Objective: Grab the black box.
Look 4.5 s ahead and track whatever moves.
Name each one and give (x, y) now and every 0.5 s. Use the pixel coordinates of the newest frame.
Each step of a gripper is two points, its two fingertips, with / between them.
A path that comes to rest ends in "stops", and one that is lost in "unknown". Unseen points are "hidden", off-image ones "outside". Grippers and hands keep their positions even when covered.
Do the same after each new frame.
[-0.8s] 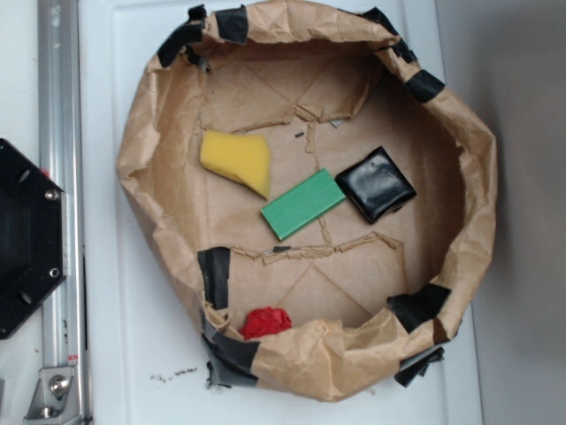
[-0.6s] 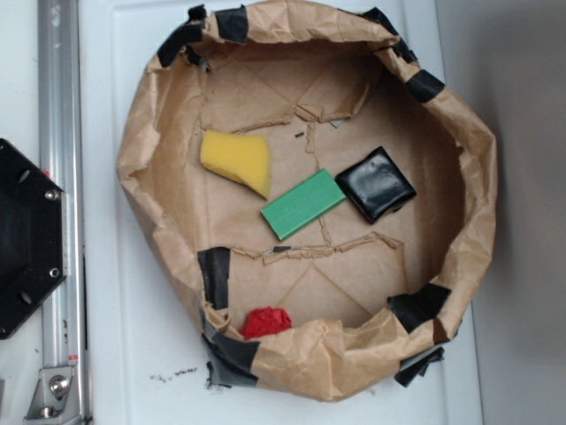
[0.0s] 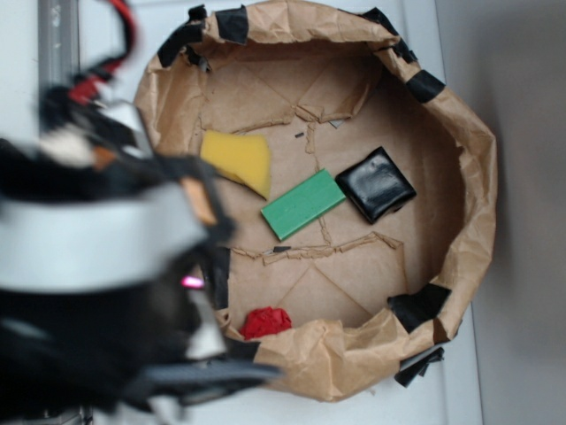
green block: (302, 205) (302, 205) hidden hidden (302, 205) (302, 205) (302, 205) (304, 205) (287, 211) (276, 213)
robot gripper: (152, 195)/(195, 310) (263, 220)/(317, 305) (271, 191)/(329, 274) (292, 157)/(340, 244) (326, 135)/(349, 226) (364, 138)/(345, 220) (386, 146)/(354, 214) (391, 156)/(360, 207) (374, 171)/(345, 217) (348, 208)/(325, 258)

